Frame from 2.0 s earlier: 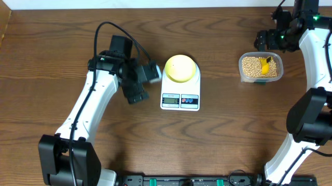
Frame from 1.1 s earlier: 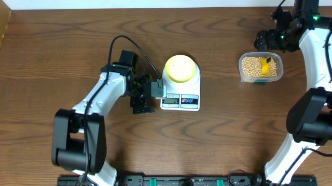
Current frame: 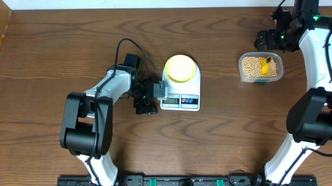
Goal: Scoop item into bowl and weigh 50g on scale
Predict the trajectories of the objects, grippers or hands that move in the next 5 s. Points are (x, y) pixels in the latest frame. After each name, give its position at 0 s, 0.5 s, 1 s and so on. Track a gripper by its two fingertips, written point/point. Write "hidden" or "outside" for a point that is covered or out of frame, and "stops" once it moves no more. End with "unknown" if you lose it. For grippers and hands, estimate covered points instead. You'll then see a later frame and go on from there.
robot's right gripper: (255, 45)/(280, 44) (255, 45)/(280, 44) (255, 45)/(280, 44) (255, 45)/(280, 44) (255, 45)/(280, 44) (254, 50)/(278, 50) (257, 53)/(282, 54) (255, 63)/(270, 64) (262, 63)/(266, 63) (266, 62)/(266, 62) (263, 60)/(265, 60)

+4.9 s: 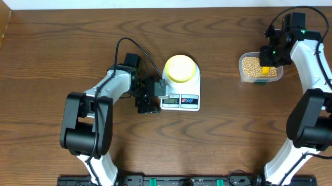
yellow plastic scoop: (266, 66) (266, 66) (266, 66) (266, 66) (264, 66) (264, 67) (266, 67) (271, 65) (274, 61) (272, 58) (260, 56)
robot's right gripper: (263, 61)/(263, 61) (265, 59)/(265, 59) (266, 59)/(266, 59) (266, 61)/(266, 61) (262, 62)/(262, 62) (265, 63)/(265, 63) (272, 63)/(272, 63) (286, 62)/(286, 62) (287, 58)/(287, 59) (288, 56)/(288, 56) (273, 54)/(273, 54)

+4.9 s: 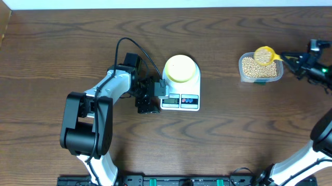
yellow plastic scoop: (266, 56) (237, 56) (208, 56) (189, 59) (183, 63) (182, 64) (181, 63) (178, 65) (178, 68) stops
robot's right gripper: (280, 54)/(280, 54) (246, 51)/(246, 51) (215, 48)/(215, 48) (196, 53)/(196, 53) (187, 57)/(187, 57) (191, 58)/(191, 58) (185, 60)/(185, 60) (180, 67)/(180, 67) (180, 71)/(180, 71) (182, 73)/(182, 73) (184, 72)/(184, 72)

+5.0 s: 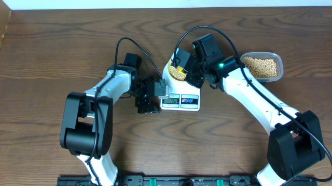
yellow plastic scoop: (180, 69) (174, 63) (208, 48) (240, 44) (261, 53) (267, 59) (268, 62) (274, 62) (279, 60) (276, 57) (254, 51)
robot's right gripper: (184, 72)/(184, 72) (176, 64)/(176, 64) (206, 40)/(206, 40) (248, 41)/(248, 41) (265, 49)/(265, 49) (266, 59)/(266, 59) (263, 59)/(263, 59) (282, 56)/(282, 56) (290, 54)/(290, 54) (287, 51)/(287, 51) (264, 44)/(264, 44)

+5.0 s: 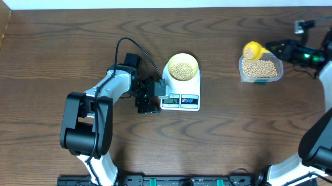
yellow plastic scoop: (254, 51) (217, 50) (203, 54) (188, 59) (183, 60) (183, 59) (183, 58) (183, 58) (183, 57) (194, 44) (226, 35)
robot's right gripper: (264, 44)/(264, 44) (224, 43)/(224, 43) (203, 47)/(203, 47) (189, 53)/(189, 53) (183, 56)/(183, 56) (184, 56)/(184, 56) (184, 57)/(184, 57) (184, 56)/(184, 56) (184, 56)/(184, 56) (189, 44)/(189, 44) (237, 23)/(237, 23)

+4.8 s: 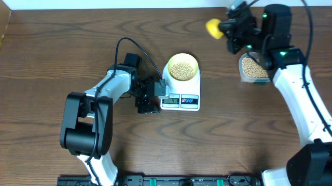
yellow plastic scoop: (215, 28) (248, 49) (265, 63) (264, 67) (267, 63) (271, 60) (276, 59) (280, 58) (247, 56) (209, 55) (194, 57)
robot's right gripper: (221, 26)/(221, 26) (262, 31)/(263, 31) (260, 54)/(260, 54) (260, 50)/(260, 50) (268, 46)/(268, 46) (284, 42)/(284, 42) (297, 42)/(297, 42) (296, 44)/(296, 44) (260, 38)/(260, 38) (210, 40)/(210, 40) (192, 45)/(192, 45)

